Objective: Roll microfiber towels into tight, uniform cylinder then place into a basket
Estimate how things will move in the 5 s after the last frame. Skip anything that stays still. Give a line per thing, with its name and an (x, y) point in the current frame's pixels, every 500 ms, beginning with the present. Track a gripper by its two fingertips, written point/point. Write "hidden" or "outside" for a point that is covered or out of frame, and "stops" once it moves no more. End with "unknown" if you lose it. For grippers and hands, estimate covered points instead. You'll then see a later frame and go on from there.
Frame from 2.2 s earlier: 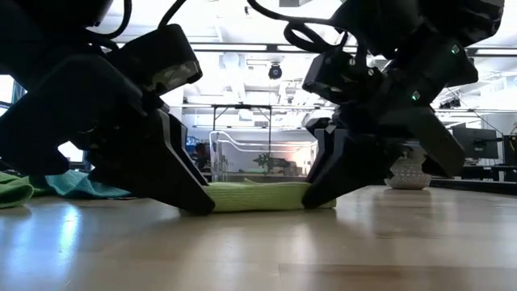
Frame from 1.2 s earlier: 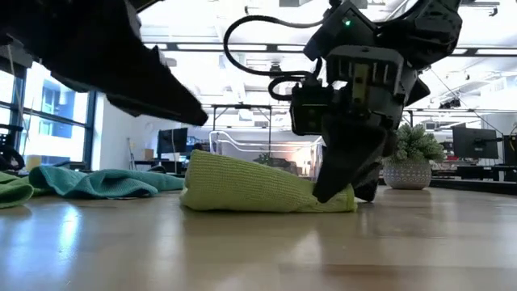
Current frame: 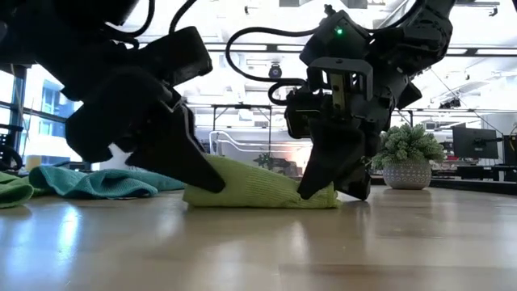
lime green microfiber towel: (258, 186) (258, 188) (263, 195) (267, 191) (267, 190) (265, 189) (266, 189) (266, 189) (264, 190) (265, 190) (273, 192)
left gripper: (219, 191)/(223, 183) (213, 177)/(225, 167) (207, 206)/(216, 196) (211, 206)/(218, 197) (212, 206)/(219, 197) (212, 206)/(219, 197) (212, 206)/(219, 197) (212, 206)/(219, 197) (212, 206)/(218, 197) (210, 196)/(217, 185) (209, 160)/(218, 147)
right gripper: (303, 198)/(318, 192) (303, 198)/(318, 192) (303, 198)/(318, 192) (333, 144)/(314, 137) (322, 164)/(303, 156) (310, 198)/(301, 180) (332, 187)/(323, 177) (320, 176)/(307, 167) (309, 194)/(303, 181) (307, 204)/(309, 190) (320, 204)/(323, 192)

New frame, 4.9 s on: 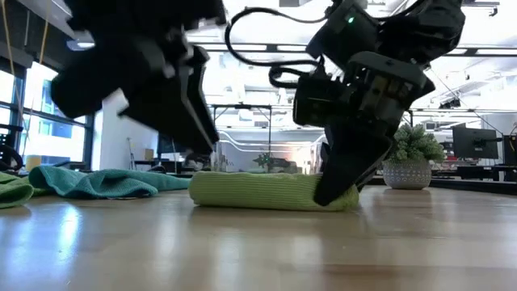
lime green microfiber towel: (273, 192) (273, 192) (276, 193) (283, 192) (292, 190) (291, 194) (291, 192) (292, 190) (294, 189) (296, 189) (301, 189)
left gripper: (208, 154)/(217, 141) (210, 184)/(223, 171) (216, 202)/(229, 190) (226, 208)/(236, 197) (238, 207)/(244, 196) (243, 206)/(248, 196) (228, 180)/(234, 174) (230, 178)/(238, 171) (238, 183)/(247, 173) (249, 189)/(259, 176) (263, 190)/(270, 175)
right gripper: (320, 204)/(323, 192) (320, 204)/(323, 192) (320, 204)/(323, 192) (330, 185)/(327, 176) (346, 153)/(332, 149) (343, 196)/(330, 183) (337, 207)/(333, 194) (334, 205)/(338, 194) (332, 203)/(342, 193) stops

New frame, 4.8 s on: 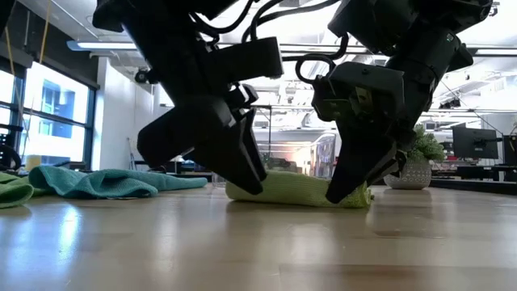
lime green microfiber towel: (298, 189) (304, 189) (312, 191) (318, 188) (318, 188) (327, 189) (326, 192) (331, 191) (335, 190) (340, 190) (343, 192)
left gripper: (257, 193)/(266, 179) (269, 189)/(275, 175) (271, 200)/(275, 191) (276, 191)/(293, 189) (284, 191)/(304, 188) (299, 192)/(318, 190) (301, 192)/(320, 191) (290, 179)/(305, 174) (280, 167)/(290, 157) (279, 173)/(287, 160) (295, 199)/(301, 188)
right gripper: (332, 202)/(343, 193) (340, 200)/(348, 191) (381, 187)/(374, 179) (430, 125)/(410, 127) (380, 162)/(362, 148) (377, 181)/(361, 169) (370, 205)/(361, 190) (373, 203)/(367, 190) (376, 202)/(372, 189) (379, 200)/(377, 189) (382, 196)/(381, 187)

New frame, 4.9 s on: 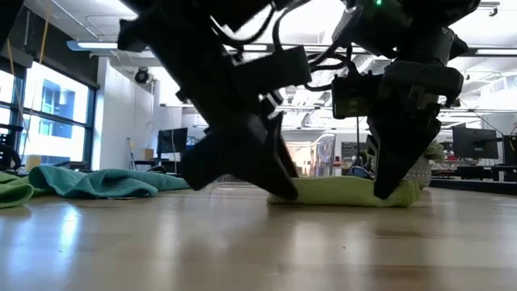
lime green microfiber towel: (343, 192) (343, 192) (339, 189) (337, 190) (335, 190) (332, 187) (330, 183) (330, 185) (332, 187) (334, 187) (349, 187)
left gripper: (292, 199)/(300, 186) (306, 200)/(309, 194) (299, 197)/(283, 191) (298, 197)/(282, 191) (293, 196)/(279, 188) (273, 185)/(269, 175) (253, 174)/(258, 162) (273, 179)/(278, 167) (292, 191)/(295, 182) (296, 195)/(294, 190) (310, 194)/(303, 190)
right gripper: (380, 198)/(380, 188) (390, 189)/(387, 180) (421, 146)/(400, 148) (402, 197)/(385, 178) (396, 207)/(392, 191) (387, 202)/(391, 190) (378, 197)/(390, 190) (376, 196)/(389, 189) (376, 195)/(390, 189) (402, 166)/(392, 156) (412, 125)/(398, 101)

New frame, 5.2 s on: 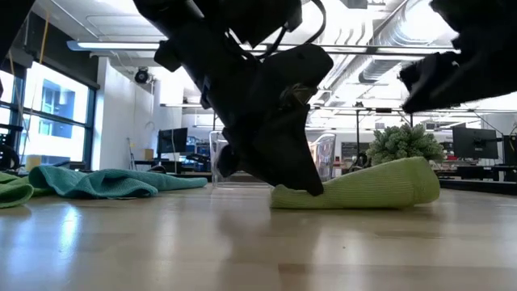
lime green microfiber towel: (358, 188) (355, 189) (352, 191) (353, 193) (360, 194) (364, 194) (366, 194) (376, 192) (385, 194) (367, 194) (362, 191)
left gripper: (318, 195)/(310, 190) (316, 192)/(308, 187) (315, 189)/(306, 183) (308, 188)/(304, 180) (293, 192)/(300, 178) (292, 197)/(293, 183) (301, 202)/(283, 194) (306, 203)/(284, 196) (316, 203)/(289, 196) (318, 202)/(289, 196) (279, 188)/(278, 182)
right gripper: (407, 111)/(402, 78) (405, 147)/(404, 121) (403, 182)/(405, 165) (407, 204)/(413, 192) (420, 204)/(430, 195) (429, 203)/(435, 191) (435, 201)/(433, 184) (483, 164)/(454, 155) (490, 186)/(443, 175) (444, 207)/(424, 185) (433, 210)/(430, 193)

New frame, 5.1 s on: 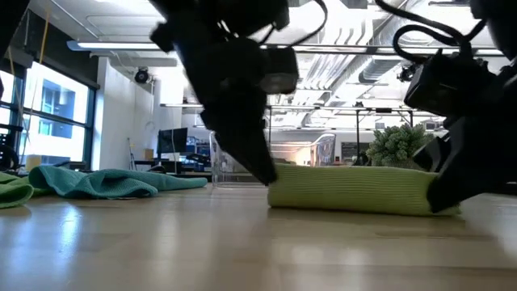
lime green microfiber towel: (362, 190) (365, 189) (362, 190) (361, 192) (365, 192) (369, 192) (361, 190) (349, 188) (351, 187) (346, 189) (354, 189)
left gripper: (269, 185)/(275, 179) (236, 173)/(252, 167) (265, 188)/(277, 174) (290, 202)/(298, 181) (294, 207)/(300, 190) (297, 213)/(302, 199) (291, 211)/(295, 199) (282, 206)/(286, 197) (264, 152)/(271, 138) (280, 182)/(286, 166) (291, 202)/(295, 189)
right gripper: (433, 210)/(432, 194) (452, 205)/(454, 194) (444, 203)/(454, 195) (438, 196)/(451, 191) (445, 169)/(433, 165) (451, 142)/(416, 139) (430, 166)/(410, 158) (402, 204)/(406, 188) (407, 200)/(414, 188) (397, 187)/(419, 186) (428, 171)/(424, 165)

